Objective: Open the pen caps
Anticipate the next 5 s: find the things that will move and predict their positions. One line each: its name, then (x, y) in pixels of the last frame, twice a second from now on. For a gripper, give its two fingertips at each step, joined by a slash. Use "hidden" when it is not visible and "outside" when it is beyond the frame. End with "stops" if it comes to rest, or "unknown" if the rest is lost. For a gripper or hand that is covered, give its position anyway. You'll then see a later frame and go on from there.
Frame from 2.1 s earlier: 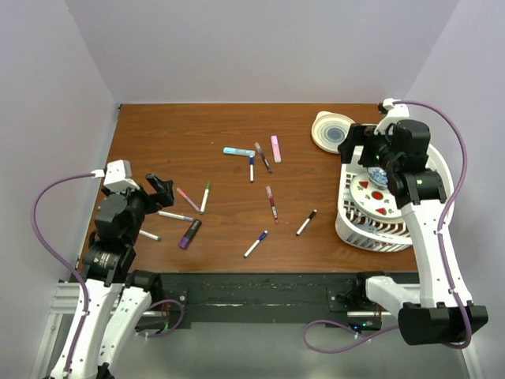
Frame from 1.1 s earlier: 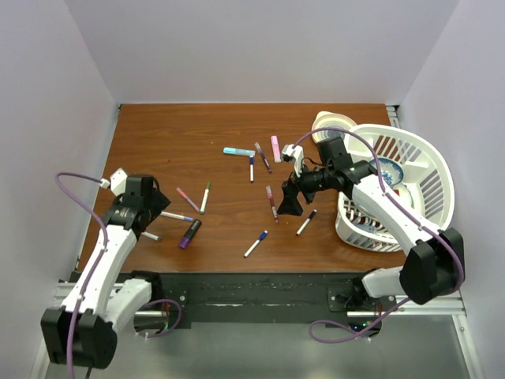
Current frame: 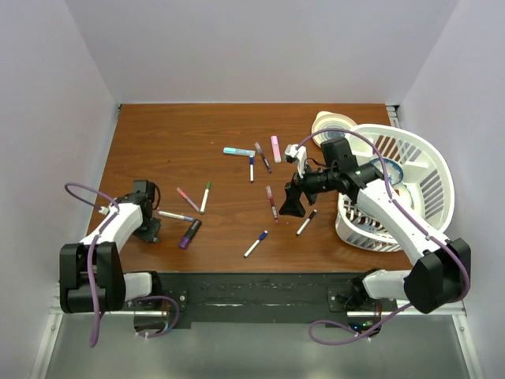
white marker with teal end: (146, 235) (147, 221) (207, 185) (234, 186) (250, 192) (256, 192) (265, 205) stops
teal pen cap: hidden hidden (204, 164) (229, 165) (246, 170) (251, 171) (257, 187) stops
robot's left gripper: (150, 240)/(152, 237) (153, 229)/(154, 227) (205, 193)/(206, 192) (236, 196)/(236, 196) (253, 202)/(254, 202) (254, 199)/(260, 201) (234, 189)/(245, 193) (247, 187)/(257, 193) (257, 185)/(264, 190) (265, 187)/(265, 188) (234, 156)/(234, 156)
robot's right gripper: (279, 212)/(288, 191) (281, 212)/(289, 191) (274, 205)/(281, 185) (247, 188)/(255, 181) (244, 187)/(248, 184) (247, 193)/(248, 193) (256, 209)/(256, 207) (257, 212)/(257, 210) (257, 212)/(257, 210) (257, 212)/(257, 210) (253, 206)/(254, 205)

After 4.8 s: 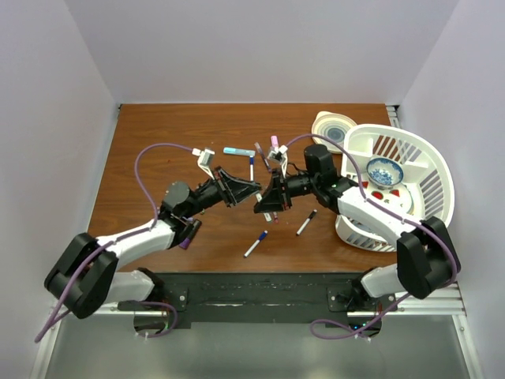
white marker with teal end: (263, 206) (264, 213) (266, 213) (268, 209) (237, 171) (218, 161) stops
teal pen cap: (256, 188) hidden (162, 153) (158, 153) (157, 152) (157, 152) (157, 152) (157, 152) hidden hidden hidden
robot's left gripper: (259, 183)/(259, 184) (193, 126)/(193, 126) (161, 154)/(161, 153) (149, 156)/(157, 145) (146, 141)/(161, 129) (136, 170)/(160, 160) (135, 172)/(159, 162) (149, 175)/(171, 168) (190, 191)/(211, 188) (185, 198)/(196, 194) (175, 196)/(186, 189)
robot's right gripper: (255, 210)/(255, 209) (255, 218)/(256, 216) (258, 218)/(258, 217) (261, 213)/(261, 211) (232, 171)/(234, 169) (214, 158)/(217, 156) (209, 153)/(215, 149) (205, 158)/(216, 146) (246, 204)/(253, 178) (260, 207)/(269, 187) (260, 207)/(268, 186)

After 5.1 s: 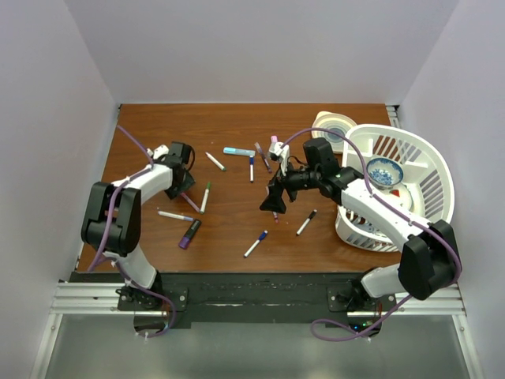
pink pen with orange tip: (189, 201) (189, 201) (188, 201) (212, 203) (226, 206) (236, 210) (246, 214) (244, 215) (241, 216) (243, 223) (248, 223)
translucent pink pen cap: (180, 191) (180, 191) (180, 191) (207, 189) (222, 191) (232, 194) (241, 198) hidden hidden hidden (151, 159)
robot's left gripper: (175, 194)/(186, 187) (178, 193)/(183, 189) (179, 191)/(180, 190) (196, 176)/(197, 175) (232, 187)/(233, 186) (242, 190)/(242, 190) (240, 194)/(245, 192) (248, 195)/(252, 193) (232, 171)/(233, 171) (165, 158)/(166, 156) (149, 164)/(151, 162)
robot's right gripper: (260, 207)/(268, 186) (261, 206)/(269, 185) (262, 205)/(270, 185) (258, 210)/(264, 193) (239, 215)/(250, 208) (239, 210)/(240, 210) (241, 214)/(242, 214) (242, 215)/(242, 215) (237, 210)/(237, 209) (238, 228)/(238, 227) (242, 226)/(242, 225)

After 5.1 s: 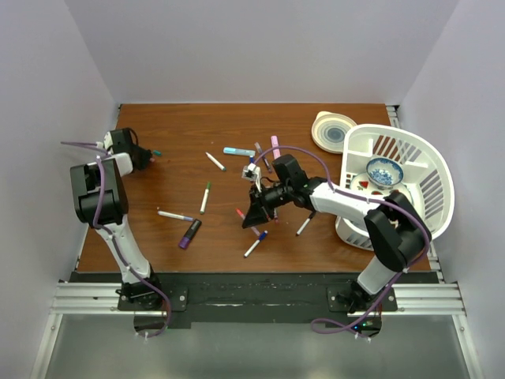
pink pen with orange tip: (249, 223) (251, 221) (239, 186) (222, 175) (217, 172) (217, 171) (216, 171) (215, 171) (215, 171) (215, 171) hidden
white marker with green end: (205, 200) (205, 200) (205, 200) (205, 200) (205, 200) (205, 200) (205, 200) (205, 200) (205, 200) (206, 200) (220, 201)
green pen cap: (208, 186) (208, 186) (208, 186) (208, 186) (208, 186) (208, 186) (208, 186) (208, 186) (208, 186) (209, 186) (222, 186)
robot's left gripper: (148, 160)/(150, 156) (145, 161)/(151, 152) (141, 144)/(154, 132) (145, 164)/(170, 158) (139, 168)/(165, 161) (140, 168)/(165, 161) (160, 175)/(181, 171) (198, 189)/(214, 189) (205, 178)/(213, 180) (209, 185)/(213, 186) (219, 191)/(221, 191)
robot's right gripper: (243, 225)/(243, 224) (245, 223)/(246, 222) (238, 189)/(239, 187) (219, 175)/(220, 174) (213, 172)/(215, 170) (212, 168)/(216, 162) (221, 170)/(226, 162) (255, 198)/(258, 188) (255, 199)/(257, 190) (255, 199)/(257, 190) (254, 205)/(256, 196)

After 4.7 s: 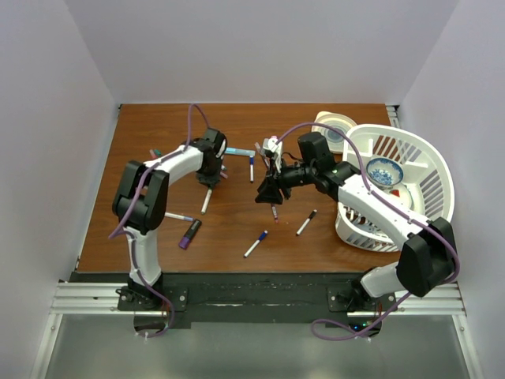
white marker with green end: (207, 201) (232, 202) (249, 211) (250, 211) (250, 214) (252, 214) (249, 210) (248, 214) (248, 218) (250, 214) (251, 211)
green pen cap: (211, 186) (232, 185) (244, 193) (242, 193) (240, 197) hidden hidden hidden hidden hidden (149, 152)
robot's left gripper: (211, 186)/(213, 186) (231, 182)/(233, 182) (244, 192)/(245, 192) (243, 191)/(243, 190) (244, 191)/(246, 190) (247, 194)/(250, 193) (248, 194)/(248, 194) (194, 159)/(194, 159) (155, 174)/(156, 172) (144, 162)/(145, 160) (145, 165)/(151, 156)
robot's right gripper: (255, 200)/(257, 191) (252, 210)/(255, 197) (247, 205)/(254, 198) (245, 206)/(245, 206) (244, 214)/(245, 213) (245, 211)/(246, 210) (246, 208)/(246, 208) (239, 217)/(239, 216) (243, 217)/(243, 216) (245, 211)/(245, 210) (246, 211)/(247, 210)

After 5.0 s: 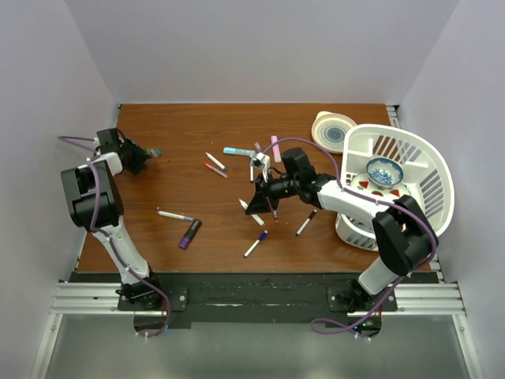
white marker with green end: (252, 212) (247, 201) hidden hidden (222, 174) stops
white marker with lavender cap: (176, 216) (176, 216) (176, 216) (176, 216) (176, 216) (176, 216) (178, 213) (189, 200) (200, 188) (214, 190) (234, 215)
robot's left gripper: (145, 164)/(151, 156) (135, 158)/(150, 148) (139, 168)/(158, 161) (142, 174)/(162, 165) (156, 192)/(170, 179) (165, 211)/(176, 197) (171, 222)/(179, 213) (173, 212)/(175, 210) (182, 189)/(184, 188) (220, 190)/(222, 190) (249, 224)/(251, 224)
robot's right gripper: (246, 211)/(247, 210) (232, 198)/(233, 196) (216, 186)/(217, 184) (214, 178)/(217, 169) (230, 194)/(234, 182) (229, 214)/(232, 202) (232, 208)/(236, 197) (233, 205)/(236, 195) (233, 213)/(235, 198) (258, 233)/(249, 209) (267, 228)/(256, 205)

